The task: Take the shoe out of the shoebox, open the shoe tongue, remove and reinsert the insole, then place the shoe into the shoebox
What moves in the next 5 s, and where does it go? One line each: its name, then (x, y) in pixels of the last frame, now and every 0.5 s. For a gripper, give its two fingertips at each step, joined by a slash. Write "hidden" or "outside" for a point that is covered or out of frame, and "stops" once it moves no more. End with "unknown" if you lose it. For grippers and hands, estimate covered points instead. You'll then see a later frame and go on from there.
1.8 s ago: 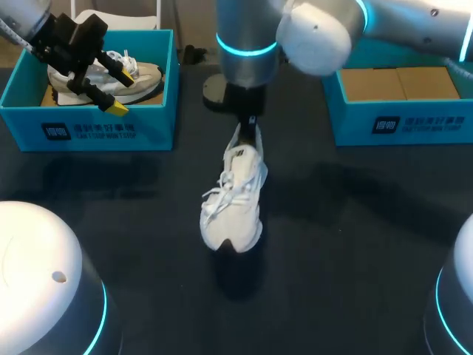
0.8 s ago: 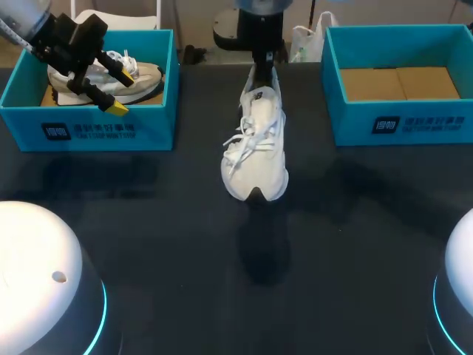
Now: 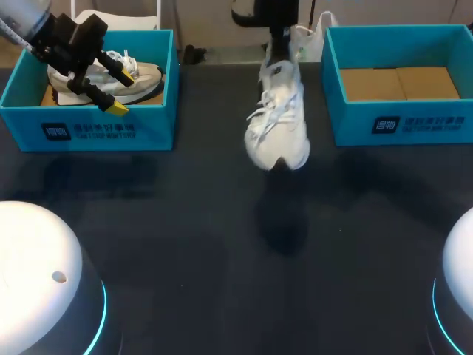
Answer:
white and beige sneaker: (279, 109) (344, 78) (407, 61) (452, 49) (457, 47) (458, 47) (463, 47) (460, 47) (450, 46) (440, 45) (431, 38)
robot's right gripper: (283, 57)/(283, 54) (335, 31)/(335, 27) (394, 13)/(393, 10) (439, 4)/(437, 1) (450, 6)/(448, 3) (450, 6)/(449, 3) (467, 9)/(465, 6) outside outside outside outside

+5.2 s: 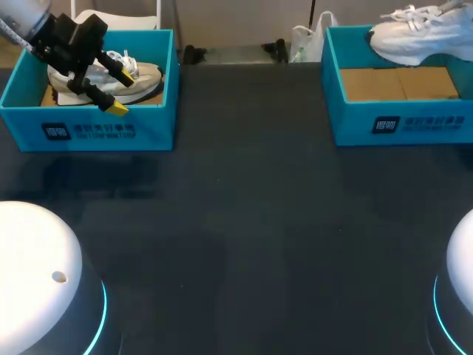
white and beige sneaker: (428, 35) (425, 41) (422, 47) (420, 57) (418, 68) (418, 81) (418, 89) (419, 98) stops
robot's right gripper: outside outside outside outside outside outside outside outside (472, 101)/outside (467, 102)/outside (464, 98)/outside

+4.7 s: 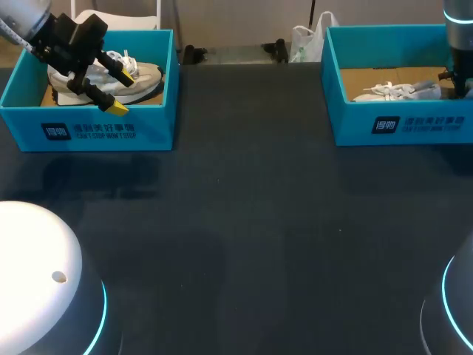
robot's left gripper: (131, 87)/(126, 112) (131, 87)/(126, 112) (131, 87)/(126, 112) (131, 87)/(126, 112) (132, 86)/(125, 113) (114, 62)/(95, 93) (105, 60)/(73, 85) (108, 65)/(70, 77) (90, 57)/(52, 62) (69, 50)/(32, 52) (57, 50)/(22, 50)
robot's right gripper: (465, 101)/outside (463, 96)/outside (456, 85)/outside (443, 76)/outside (433, 78)/(472, 75) stops

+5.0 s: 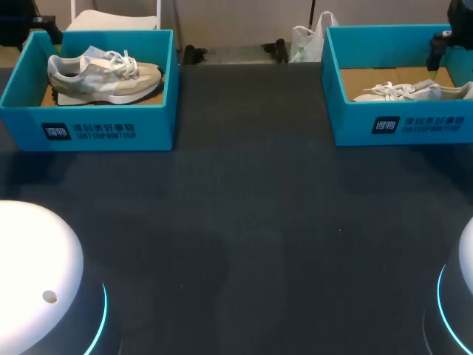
white and beige sneaker: (103, 78) (103, 78) (103, 78) (103, 78) (103, 78) (103, 78) (103, 78) (101, 73) (93, 58) (81, 39) (75, 31)
robot's left gripper: (57, 50)/(22, 50) (59, 49)/(24, 50) (64, 48)/(30, 47) (59, 55)/(38, 54) (58, 60)/(42, 59) (60, 68)/(45, 67) (61, 75)/(47, 74) (57, 77)/(50, 76) (47, 62)/(43, 62) (29, 40)/(25, 39) (21, 29)/(16, 28)

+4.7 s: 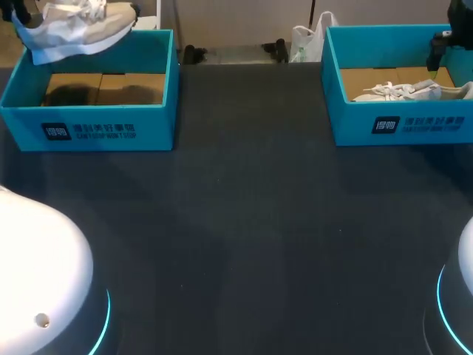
white and beige sneaker: (75, 31) (75, 32) (75, 32) (75, 34) (78, 40) (95, 57) (114, 82) (145, 116) (185, 154) (207, 181) (229, 208)
robot's left gripper: (22, 31)/(18, 30) (20, 29)/(16, 28) (18, 24)/(13, 23) (12, 29)/(7, 28) (11, 36)/(6, 34) (28, 55)/(23, 54) (47, 82)/(41, 81) (75, 116)/(70, 115) (111, 150)/(105, 149) (139, 176)/(134, 175) (159, 201)/(154, 199)

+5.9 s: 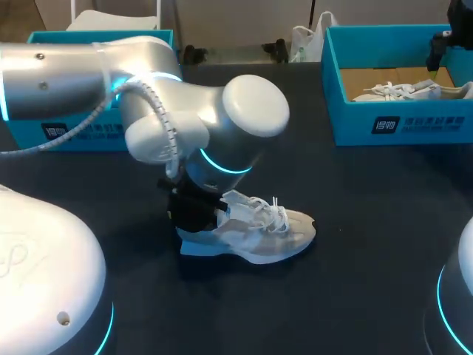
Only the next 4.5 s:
robot's left gripper: (180, 218)/(173, 215) (199, 219)/(163, 207) (182, 195)/(138, 190) (147, 165)/(102, 170) (133, 157)/(87, 167) (118, 154)/(75, 172) (98, 159)/(62, 185) (84, 157)/(59, 190) (75, 159)/(59, 194) (75, 159)/(59, 195)

